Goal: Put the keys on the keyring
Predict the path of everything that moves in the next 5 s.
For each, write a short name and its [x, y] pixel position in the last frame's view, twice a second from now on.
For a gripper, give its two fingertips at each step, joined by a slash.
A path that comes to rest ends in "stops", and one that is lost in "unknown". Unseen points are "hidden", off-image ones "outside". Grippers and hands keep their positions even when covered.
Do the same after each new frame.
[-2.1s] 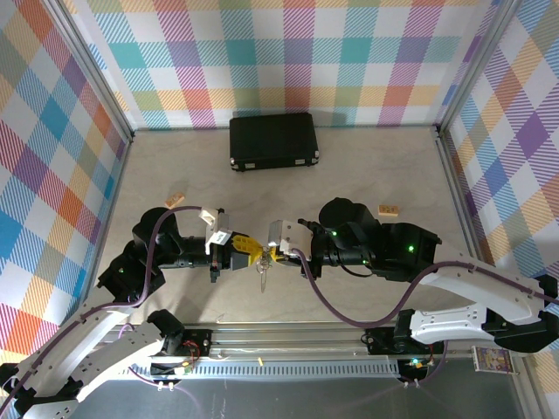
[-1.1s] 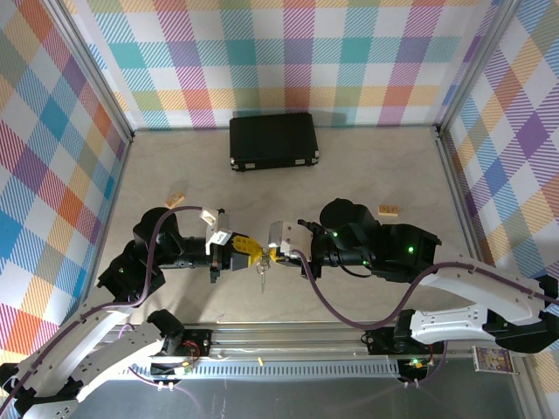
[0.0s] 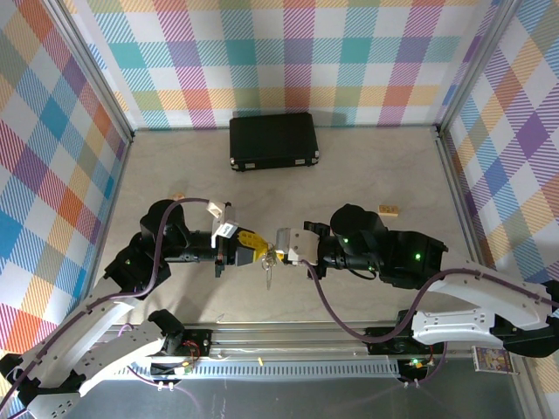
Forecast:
metal key holder with rings: [269, 265] [270, 262] [270, 261] [266, 260] [257, 266] [258, 264] [258, 262] [255, 259] [259, 263] stops
key with green tag: [278, 255] [278, 253] [277, 251] [271, 250] [262, 253] [265, 251] [266, 251] hidden [263, 251] [266, 255] [266, 257]
robot's left gripper: [267, 246]/[267, 246] [267, 243]/[268, 243] [267, 243]/[267, 243] [265, 241]/[265, 241] [257, 245]/[257, 245] [255, 243]/[255, 244] [257, 239]/[257, 240] [259, 240]/[259, 240] [259, 241]/[259, 241] stops
robot's right gripper: [276, 250]/[276, 249] [276, 247]/[276, 246] [277, 247]/[278, 245] [284, 251]/[284, 243] [287, 230]/[289, 219] [274, 248]/[273, 236] [267, 253]/[266, 245] [263, 249]/[263, 248] [266, 246]/[266, 245] [269, 249]/[269, 236] [265, 245]/[265, 243]

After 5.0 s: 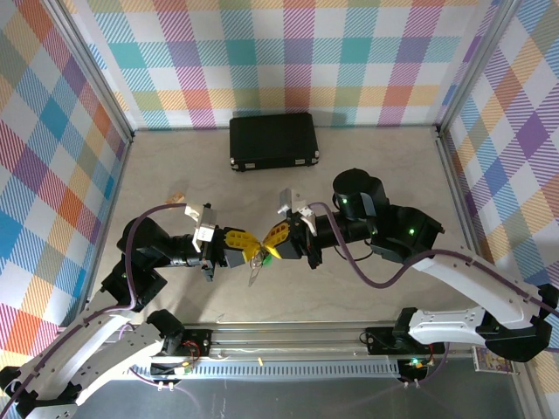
metal key holder with rings: [257, 264] [261, 263] [266, 263] [267, 263] [267, 263] [268, 262] [268, 259] [263, 252] [258, 249] [259, 248] [262, 251]
key with green tag: [266, 257] [270, 255] [274, 254] [276, 253] [276, 253] [275, 251] stops
robot's left gripper: [260, 245]/[260, 246] [258, 241]/[258, 246] [260, 240]/[260, 247] [263, 240]/[264, 246] [266, 245]/[266, 245] [268, 245]/[268, 245] [271, 238]/[271, 238] [267, 232]/[267, 232] [265, 234]/[265, 235] [266, 240]/[266, 241] [268, 236]/[268, 237]
robot's right gripper: [265, 245]/[265, 244] [267, 244]/[267, 243] [272, 242]/[272, 242] [271, 246]/[271, 245] [272, 246]/[272, 245] [273, 246]/[273, 245] [271, 245]/[272, 237] [271, 238]/[271, 232] [270, 236]/[271, 235] [272, 242]/[272, 241] [272, 243]/[272, 235]

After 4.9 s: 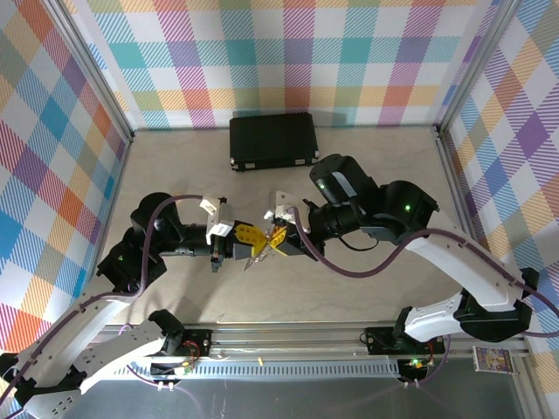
robot's right gripper: [272, 244]/[272, 240] [277, 234]/[277, 231] [275, 233]/[276, 227] [274, 237]/[275, 227] [278, 240]/[279, 222] [272, 243]/[272, 229] [269, 241]/[269, 237] [271, 239]/[271, 238] [272, 245]/[272, 245] [275, 244]/[275, 237] [275, 235]/[275, 234]

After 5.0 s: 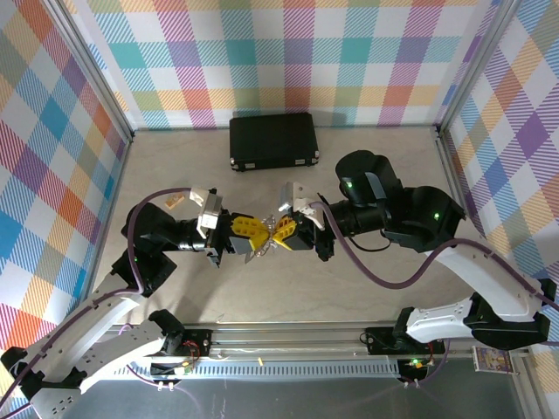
metal key holder with rings: [261, 242] [261, 247] [262, 251] [269, 252] [264, 246] [262, 252] [267, 252] [266, 251] [266, 258] stops
robot's right gripper: [275, 235]/[275, 234] [273, 238]/[273, 238] [275, 242]/[274, 241] [277, 237]/[277, 231] [276, 235]/[276, 234] [274, 241]/[274, 240] [275, 243]/[275, 235] [279, 237]/[279, 230] [278, 242]/[280, 224] [276, 240]/[276, 220] [270, 240]/[270, 228]

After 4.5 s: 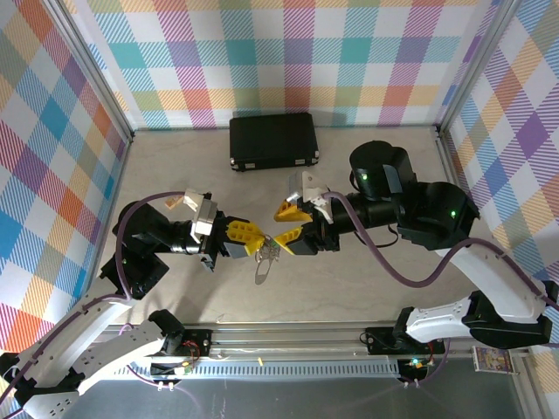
robot's right gripper: [276, 240]/[276, 220] [270, 240]/[270, 228] [269, 237]/[269, 236] [269, 240]/[269, 239] [270, 242]/[270, 241] [273, 238]/[273, 237] stops

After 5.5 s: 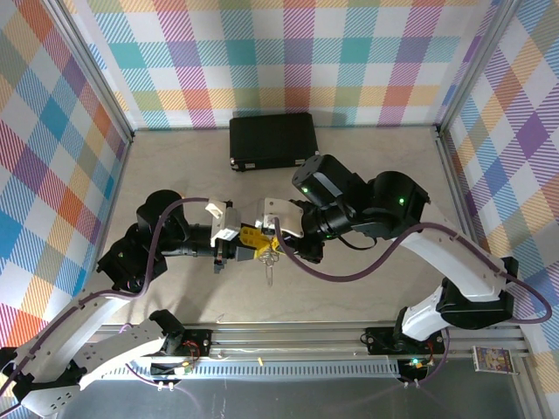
robot's right gripper: [274, 245]/[274, 244] [277, 241]/[278, 237] [279, 236]/[279, 235] [275, 242]/[275, 241] [278, 241]/[278, 238] [279, 239]/[279, 238] [276, 242]/[276, 241] [275, 244]/[275, 239] [274, 243]/[274, 242] [272, 244]/[272, 242] [283, 260]/[283, 244]

